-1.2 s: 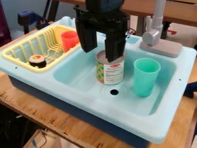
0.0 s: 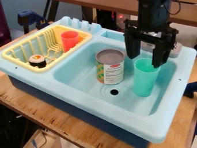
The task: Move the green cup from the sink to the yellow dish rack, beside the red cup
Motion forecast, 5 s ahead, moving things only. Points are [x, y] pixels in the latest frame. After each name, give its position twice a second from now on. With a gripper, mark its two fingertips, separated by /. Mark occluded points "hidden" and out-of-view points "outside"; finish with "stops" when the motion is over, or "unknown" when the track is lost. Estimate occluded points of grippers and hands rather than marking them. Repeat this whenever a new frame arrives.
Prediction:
green cup: [146, 77] [146, 77] [146, 77] [144, 78] [129, 59] [91, 16] [42, 2] [39, 8] [46, 19] [51, 29] [53, 32]
black robot gripper: [133, 58]/[158, 67] [137, 66]/[159, 75] [142, 74]/[161, 82] [146, 79]/[157, 84] [136, 59]/[140, 61] [111, 18]/[115, 19] outside [44, 6]/[47, 7] [52, 17]/[54, 18] [58, 26]/[60, 27] [57, 29]/[63, 31]

